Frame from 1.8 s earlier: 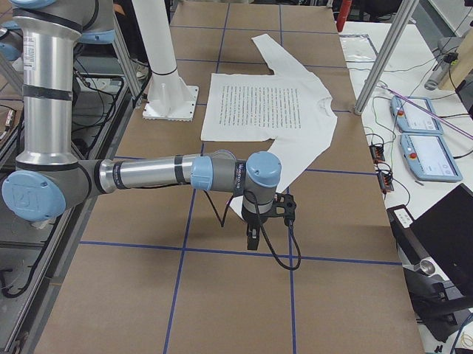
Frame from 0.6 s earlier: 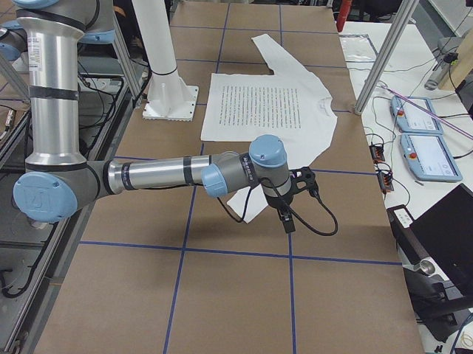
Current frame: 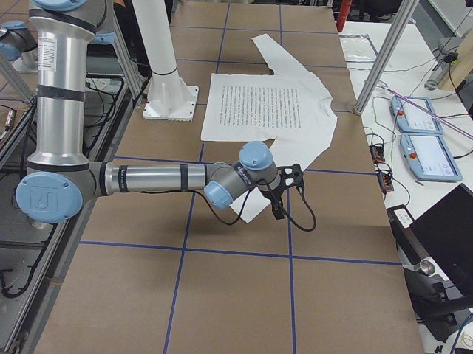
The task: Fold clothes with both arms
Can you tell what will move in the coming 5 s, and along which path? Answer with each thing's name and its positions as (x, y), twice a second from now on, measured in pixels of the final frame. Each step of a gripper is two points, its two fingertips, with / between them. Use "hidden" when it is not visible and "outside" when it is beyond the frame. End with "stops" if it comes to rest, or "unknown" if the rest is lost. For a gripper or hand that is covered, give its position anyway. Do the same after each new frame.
robot's right gripper: (279, 193)/(283, 216) (261, 193)/(260, 213) (254, 206)/(254, 224) (251, 212)/(251, 227) (249, 213)/(249, 224) (249, 215)/(249, 221) (252, 210)/(252, 210) (271, 188)/(271, 189) (293, 162)/(293, 162) (308, 127)/(308, 127) (314, 95)/(314, 95)

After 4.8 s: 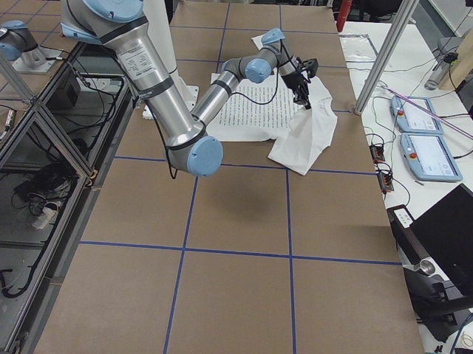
robot's left gripper: outside outside outside outside outside outside outside/(279, 5) (267, 18)/(261, 24) (260, 30)/(254, 36) (257, 36)/(250, 42) (256, 39)/(252, 42)
robot's right gripper: (310, 108)/(310, 108) (317, 78)/(317, 79) (311, 67)/(310, 67) (296, 67)/(296, 67) (293, 58)/(292, 62) (299, 53)/(296, 63) (305, 77)/(304, 88) (293, 106)/(297, 120) (288, 110)/(293, 125) stops

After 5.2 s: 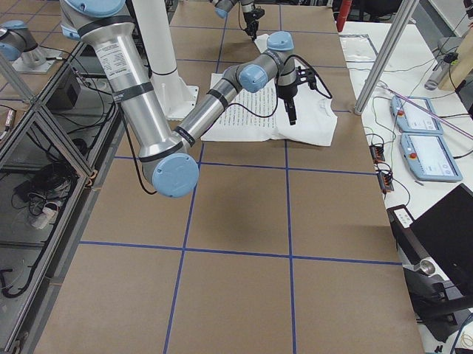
robot's left gripper: (256, 39)/(252, 43) (255, 41)/(255, 41) (267, 39)/(267, 39) (290, 37)/(290, 37) (308, 39)/(308, 39) (308, 55)/(308, 55) (289, 81)/(289, 81) (272, 99)/(272, 99) (272, 104)/(270, 106) (287, 75)/(280, 82) (305, 37)/(295, 45)
robot's right gripper: (288, 110)/(293, 124) (288, 109)/(293, 124) (288, 109)/(293, 124) (288, 109)/(293, 124) (288, 110)/(293, 124) (288, 110)/(293, 125) (289, 109)/(293, 124) (289, 110)/(293, 124) (289, 110)/(293, 125) (289, 104)/(292, 118) (288, 94)/(289, 106)

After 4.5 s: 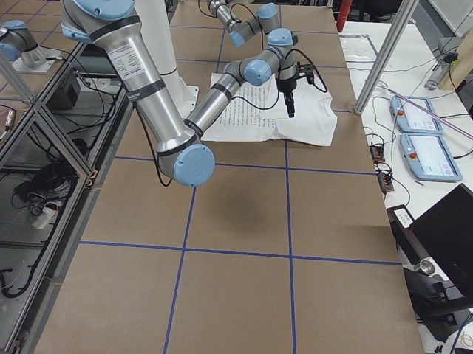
robot's left gripper: (289, 72)/(282, 79) (306, 35)/(296, 43) (307, 27)/(297, 35) (307, 27)/(297, 35) (307, 27)/(297, 35) (307, 27)/(297, 35) (307, 27)/(297, 35) (306, 27)/(297, 35) (297, 29)/(290, 36) (265, 38)/(260, 43) (235, 57)/(233, 62)
robot's right gripper: (289, 103)/(291, 117) (288, 94)/(289, 105) (287, 94)/(286, 102) (286, 100)/(284, 106) (284, 107)/(283, 112) (283, 112)/(283, 116) (283, 119)/(286, 121) (290, 126)/(295, 128) (277, 110)/(281, 119) (249, 99)/(248, 112) (228, 102)/(226, 116)

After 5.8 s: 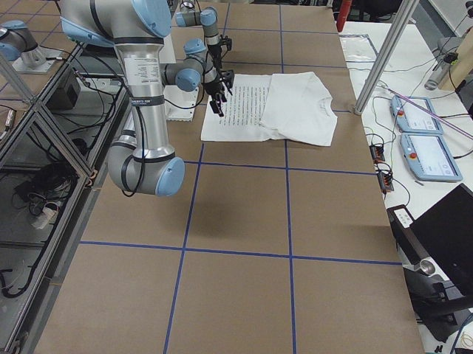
robot's left gripper: (221, 70)/(220, 77) (217, 73)/(216, 78) (215, 74)/(214, 78) (214, 76)/(214, 76) (214, 72)/(214, 72) stops
robot's right gripper: (225, 103)/(223, 116) (225, 103)/(223, 116) (225, 103)/(223, 117) (225, 103)/(222, 117) (221, 108)/(218, 121) (214, 123)/(211, 136) (210, 129)/(208, 137) (209, 132)/(208, 140) (208, 133)/(207, 140) stops

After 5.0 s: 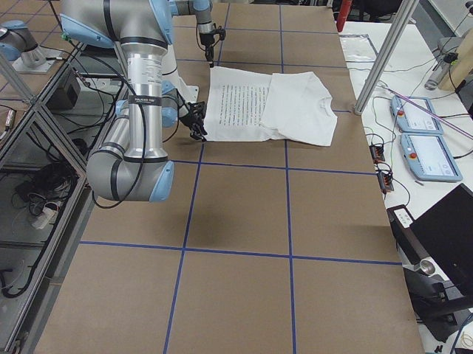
white long-sleeved printed shirt: (268, 107) (268, 107) (268, 107) (268, 106) (268, 104) (261, 102) (266, 103) (274, 105) (277, 108) (280, 110) (281, 111)
robot's left gripper: (212, 69)/(212, 69) (212, 68)/(212, 68) (212, 68)/(212, 68) (212, 68)/(212, 68) (211, 65)/(211, 65) (203, 44)/(203, 44) (231, 42)/(231, 42) (263, 37)/(263, 37) (286, 48)/(286, 48) (298, 64)/(298, 64) (294, 74)/(294, 75)
robot's right gripper: (206, 135)/(206, 141) (206, 136)/(205, 141) (206, 137)/(205, 141) (205, 137)/(205, 138) (204, 125)/(204, 125) (199, 102)/(199, 103) (220, 90)/(220, 91) (250, 93)/(250, 94) (281, 104)/(281, 104) (295, 119)/(295, 119) (297, 128)/(297, 128)

